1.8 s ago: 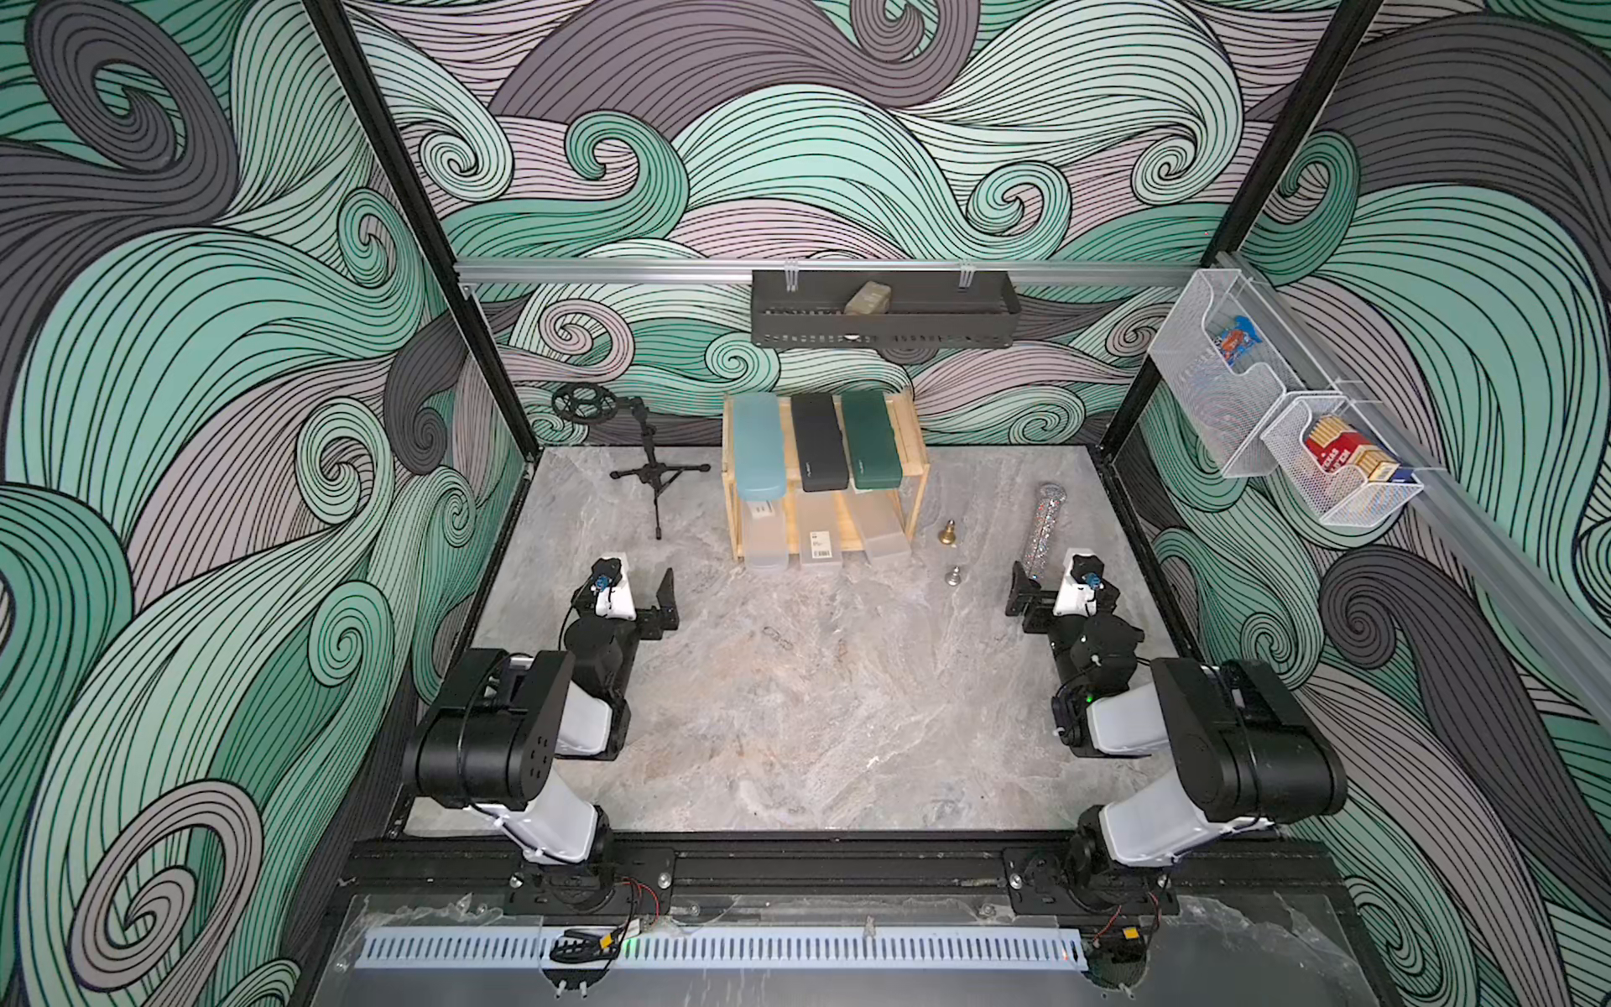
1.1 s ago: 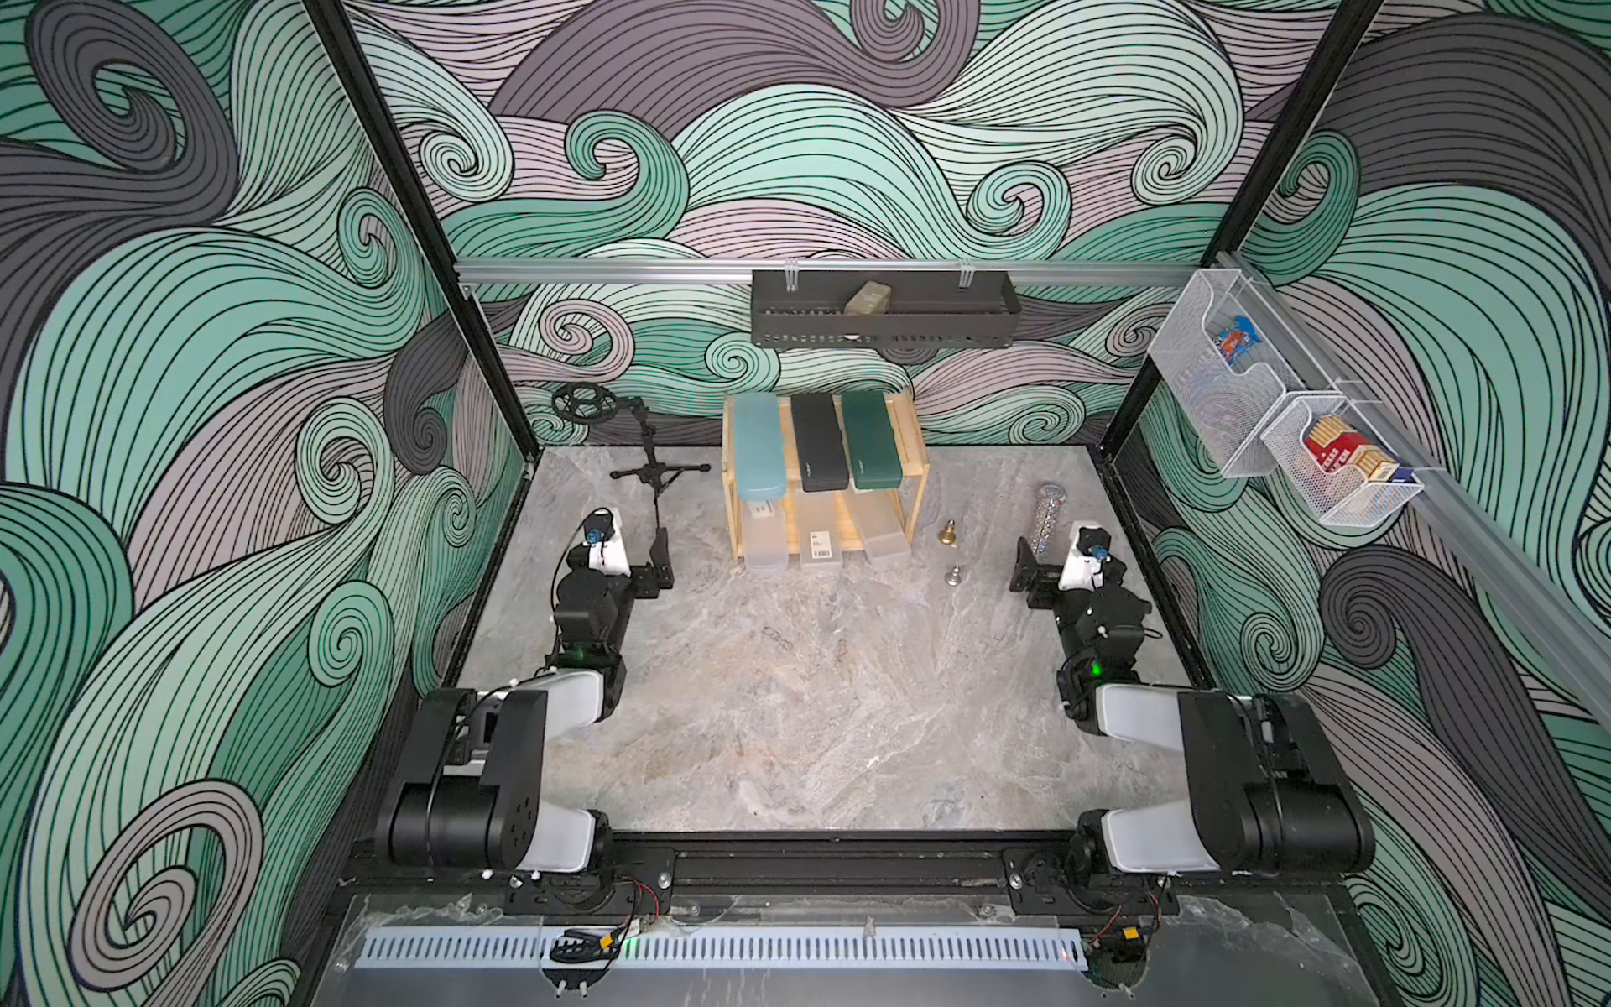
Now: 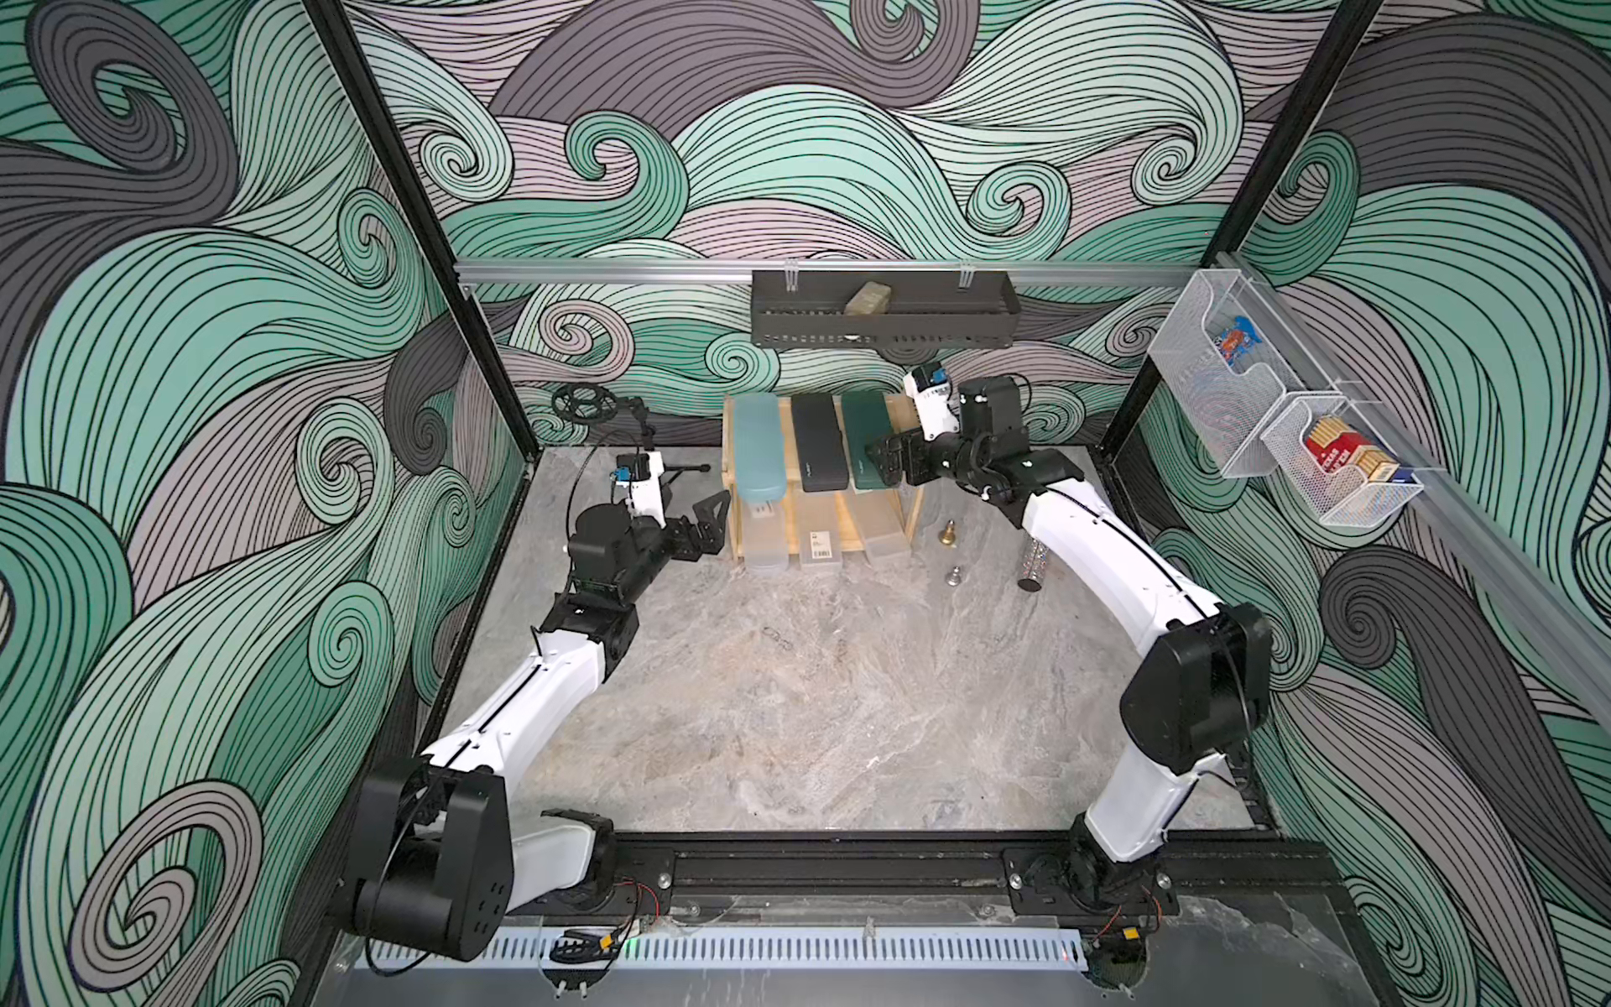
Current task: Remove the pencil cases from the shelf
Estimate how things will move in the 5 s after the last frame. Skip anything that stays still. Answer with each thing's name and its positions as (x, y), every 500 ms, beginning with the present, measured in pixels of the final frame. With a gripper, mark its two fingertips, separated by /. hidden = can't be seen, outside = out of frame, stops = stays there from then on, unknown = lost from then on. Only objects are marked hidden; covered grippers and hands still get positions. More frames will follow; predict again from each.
dark green pencil case: (871, 438) (871, 438) (871, 438) (867, 437) (863, 434) (873, 434) (914, 480) (972, 574) (936, 647) (925, 645) (912, 629)
robot's right gripper: (868, 449)/(921, 433) (849, 455)/(901, 438) (849, 459)/(903, 442) (853, 455)/(896, 442) (855, 463)/(902, 449) (867, 460)/(907, 450) (910, 463)/(956, 453) (957, 621)/(1002, 615) (928, 683)/(971, 680) (917, 677)/(960, 674) (897, 658)/(939, 654)

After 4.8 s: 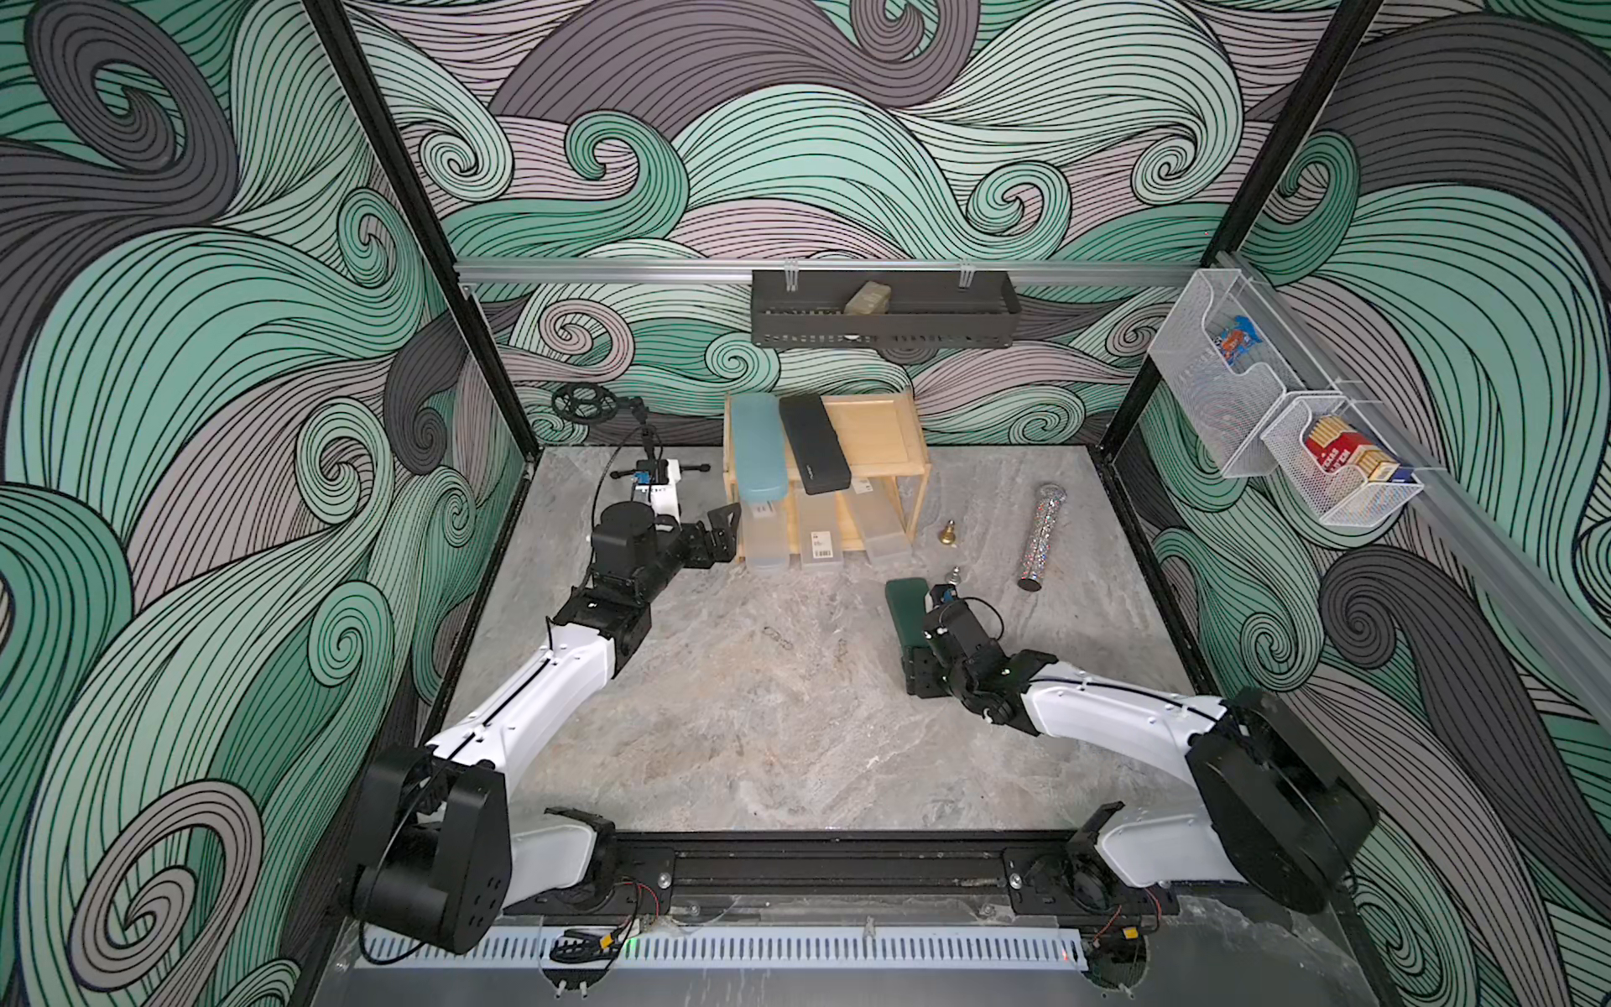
black pencil case: (815, 443) (815, 443) (815, 443) (815, 443) (815, 443) (815, 443) (812, 436) (829, 445) (873, 510) (885, 634) (879, 660)
robot's right gripper: (905, 663)/(948, 660) (893, 659)/(938, 655) (889, 661)/(948, 655) (863, 526)/(926, 508) (806, 489)/(859, 467) (794, 474)/(846, 453) (806, 463)/(846, 449) (824, 458)/(867, 444) (874, 557)/(919, 540) (889, 687)/(934, 676) (869, 678)/(915, 668)

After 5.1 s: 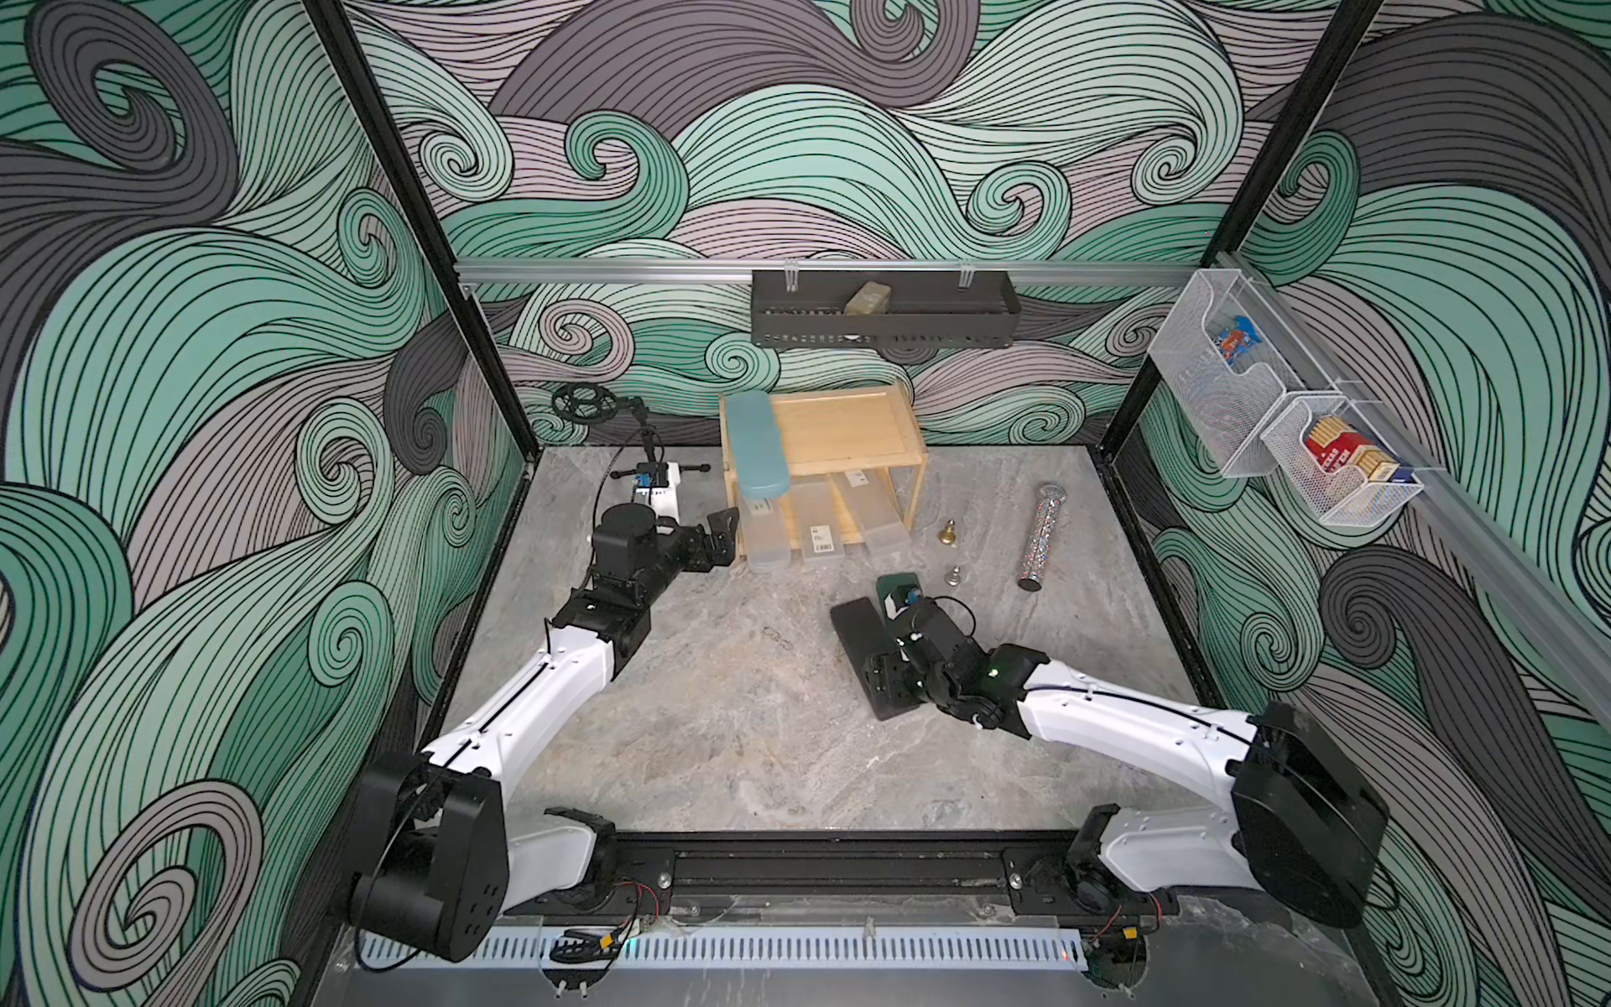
robot's left gripper: (679, 512)/(737, 512) (679, 512)/(737, 513) (675, 511)/(734, 510) (641, 505)/(703, 494) stops
robot's right gripper: (864, 674)/(911, 665) (836, 660)/(890, 647) (782, 467)/(843, 448) (739, 459)/(792, 438) (738, 462)/(790, 440) (730, 467)/(783, 445) stops

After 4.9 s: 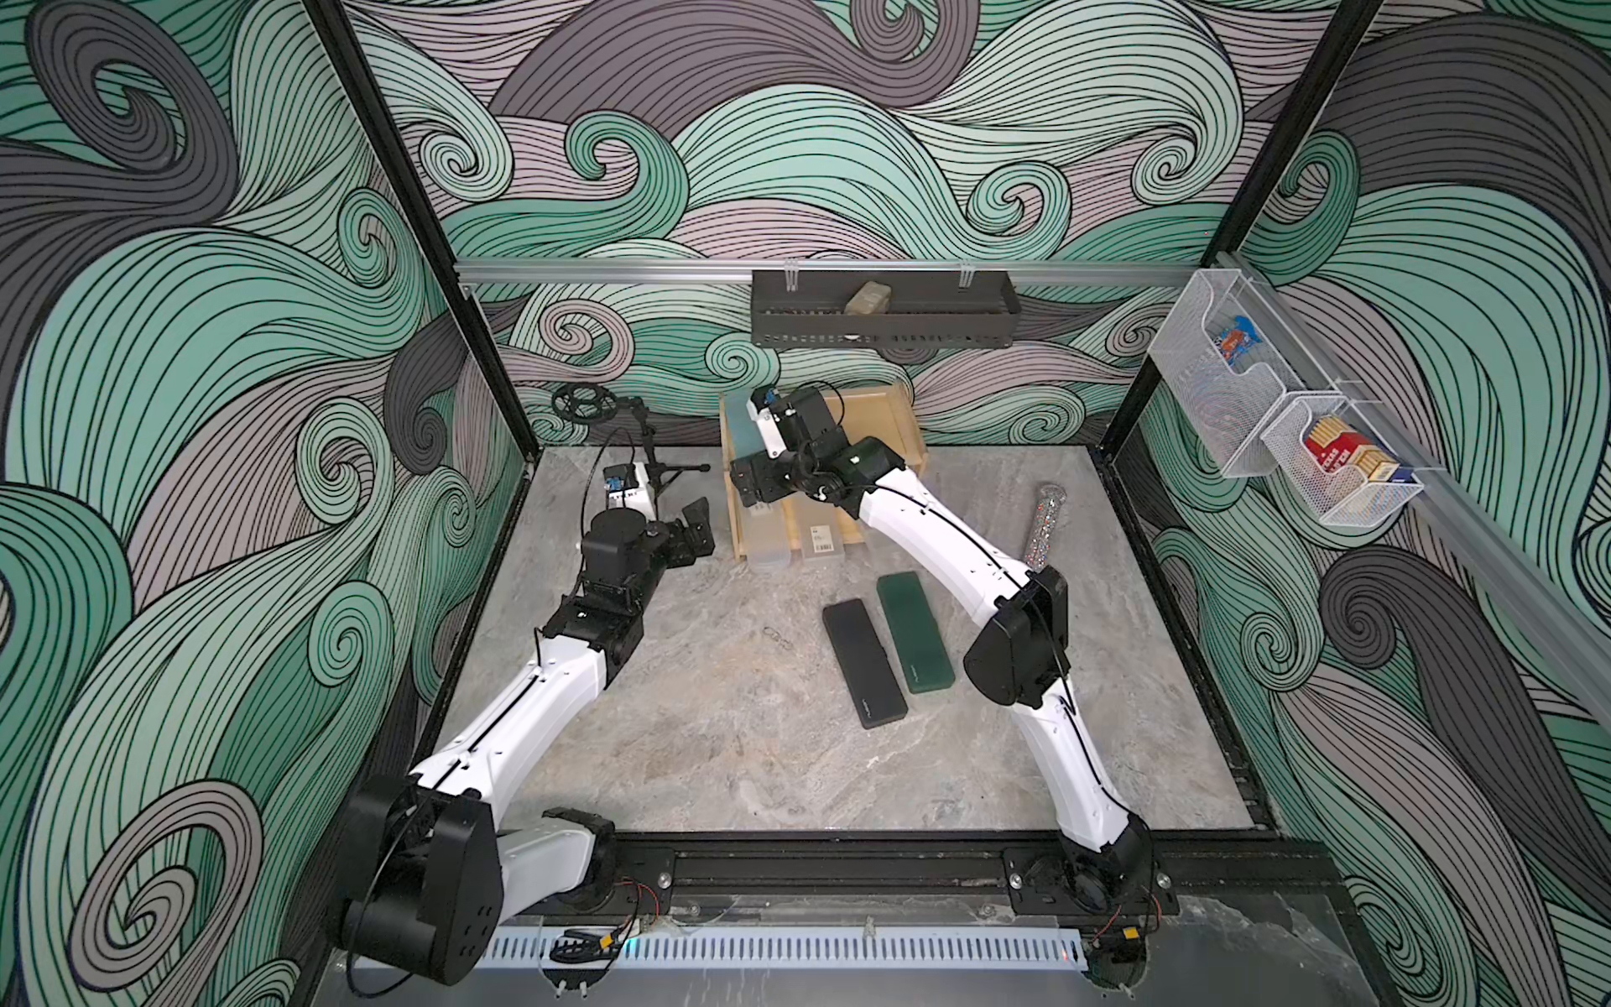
light blue pencil case: (755, 441) (753, 436) (775, 425) (858, 587) (831, 675) (805, 670) stops
robot's right gripper: (734, 476)/(788, 456) (747, 468)/(792, 452) (772, 463)/(820, 445) (857, 634)/(904, 609) (833, 713)/(880, 691) (803, 714)/(851, 692) (781, 709)/(837, 684) (762, 674)/(813, 647) (758, 691)/(807, 663) (753, 687)/(801, 661) (751, 676)/(799, 647)

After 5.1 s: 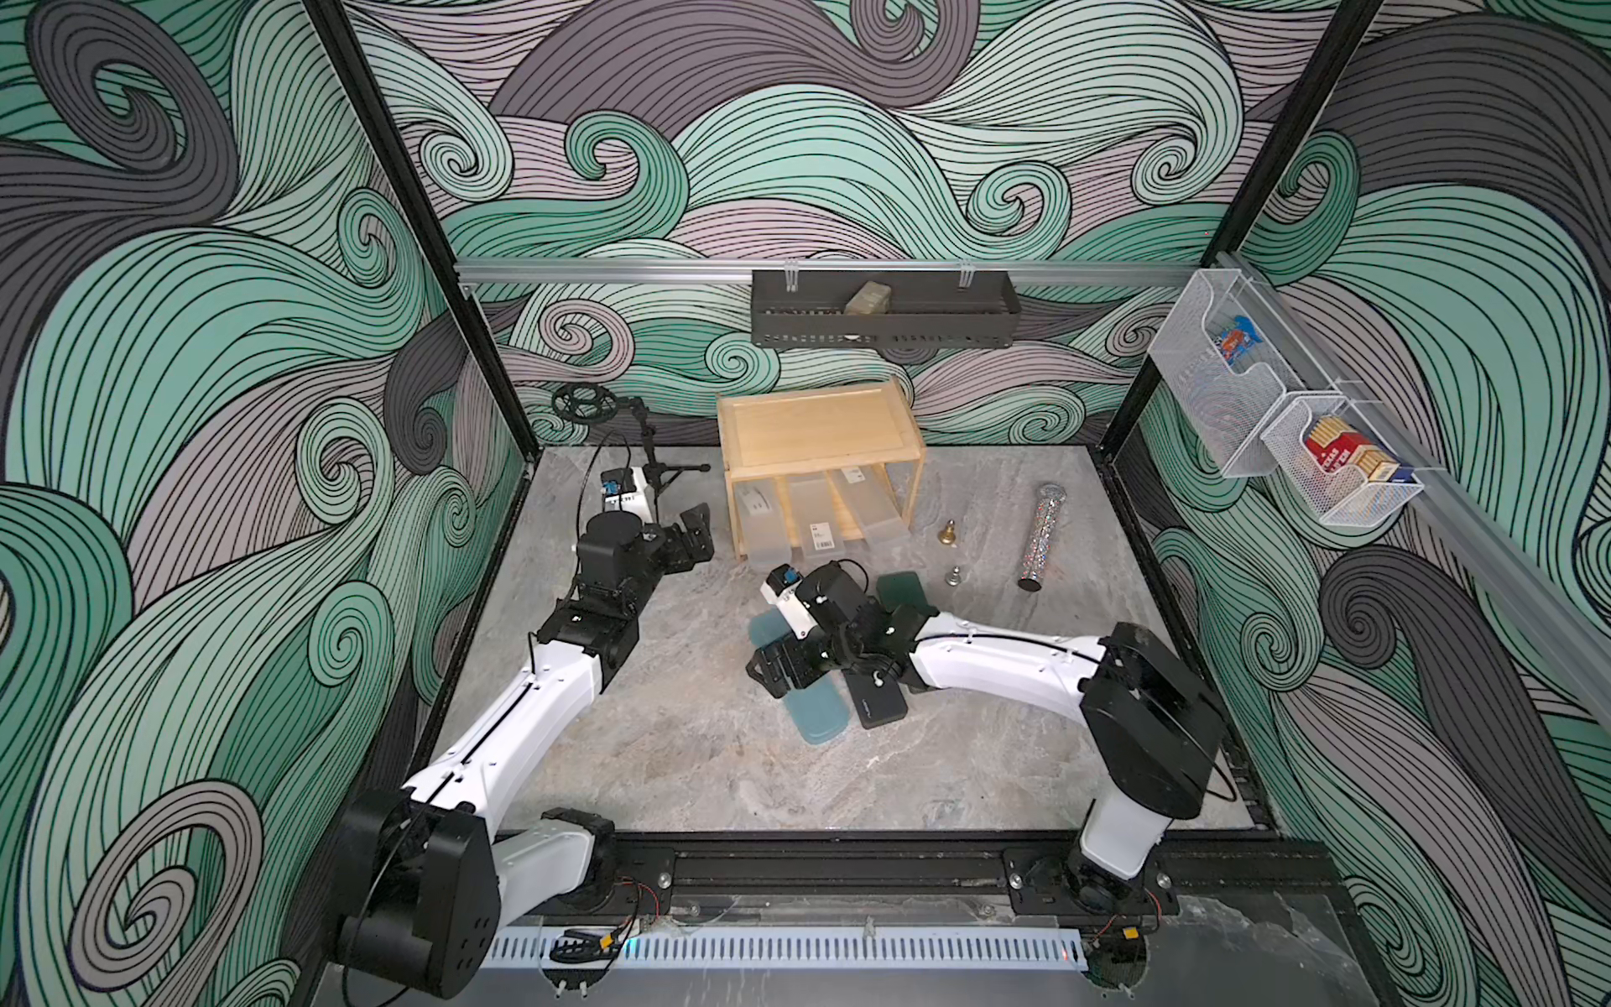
robot's left gripper: (645, 520)/(706, 508) (666, 610)/(716, 586) (711, 629)/(756, 606) (735, 635)/(778, 614) (754, 624)/(798, 605) (761, 619)/(804, 600) (758, 610)/(803, 593) stops
robot's right gripper: (750, 670)/(798, 640) (839, 522)/(892, 506) (858, 530)/(910, 518) (861, 540)/(912, 528) (868, 543)/(918, 532) (865, 548)/(915, 537) (863, 551)/(912, 541) stops

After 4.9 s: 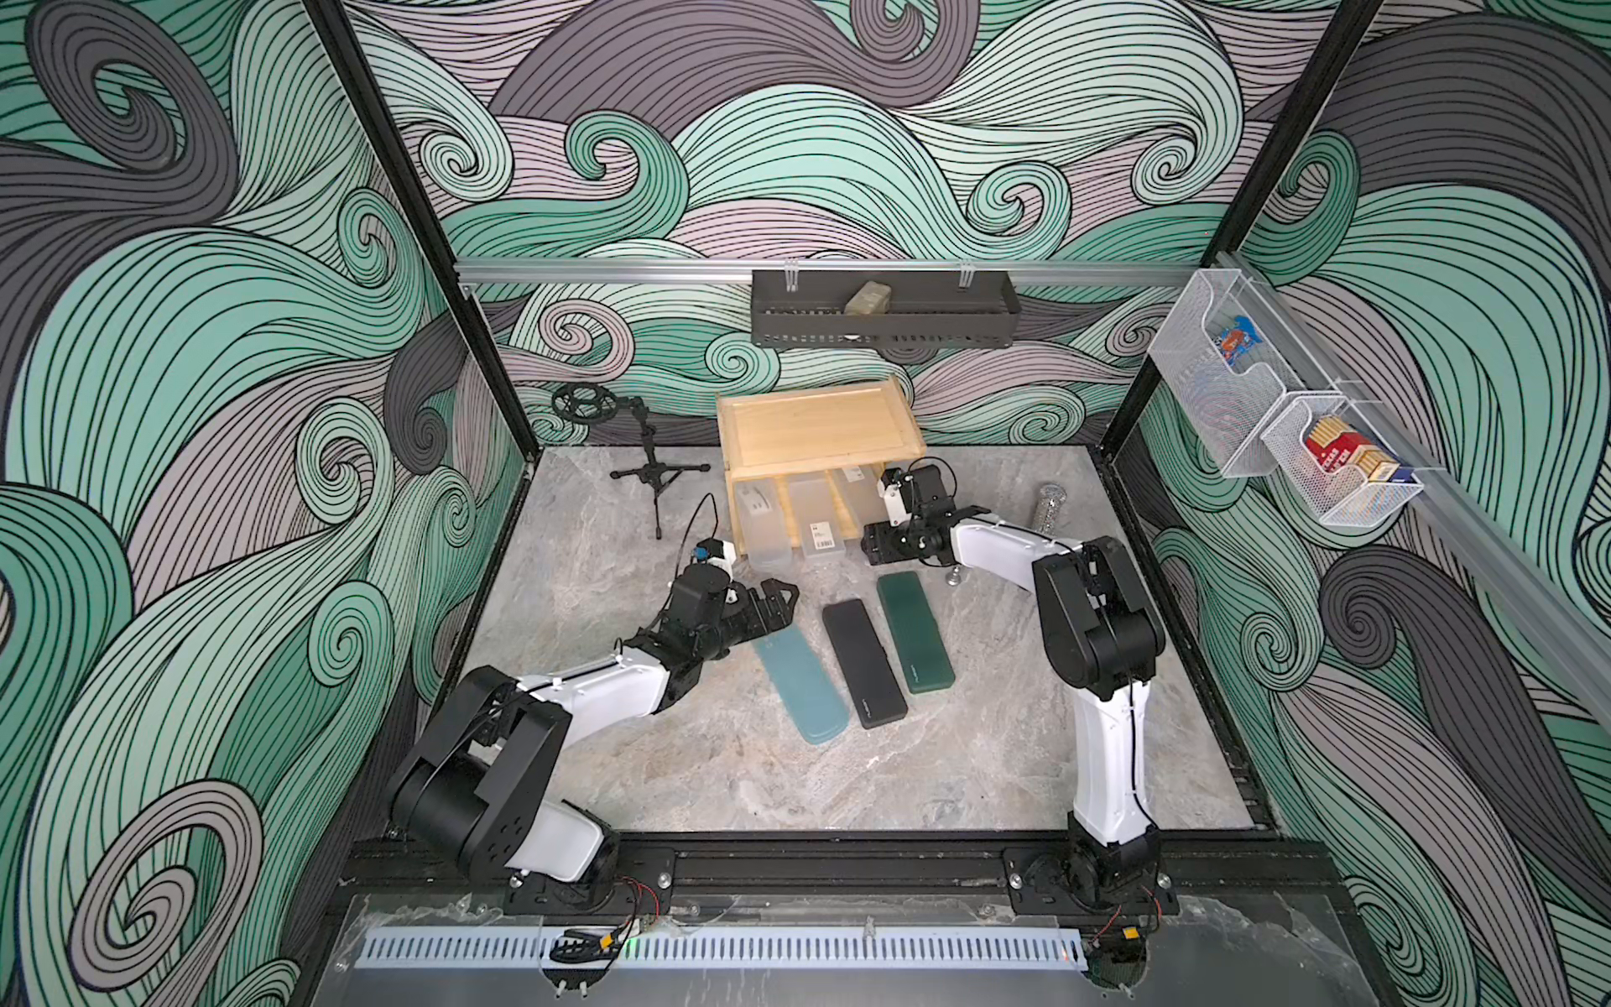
translucent pencil case: (866, 503) (871, 509) (891, 519) (818, 624) (741, 661) (714, 680) stops
robot's left gripper: (751, 608)/(797, 592) (747, 609)/(795, 592) (727, 552)/(778, 537) (654, 514)/(709, 494) (620, 531)/(673, 505) (623, 548)/(675, 523) (629, 580)/(677, 551) (620, 661)/(660, 619) (652, 660)/(687, 619) (685, 620)/(721, 585) (667, 588)/(711, 559)
robot's right gripper: (865, 546)/(902, 539) (871, 552)/(909, 545) (890, 569)/(930, 559) (844, 682)/(883, 658) (766, 727)/(804, 698) (728, 727)/(766, 697) (721, 722)/(769, 684) (824, 528)/(875, 510) (837, 535)/(886, 519) (835, 554)/(884, 541) (813, 536)/(863, 525)

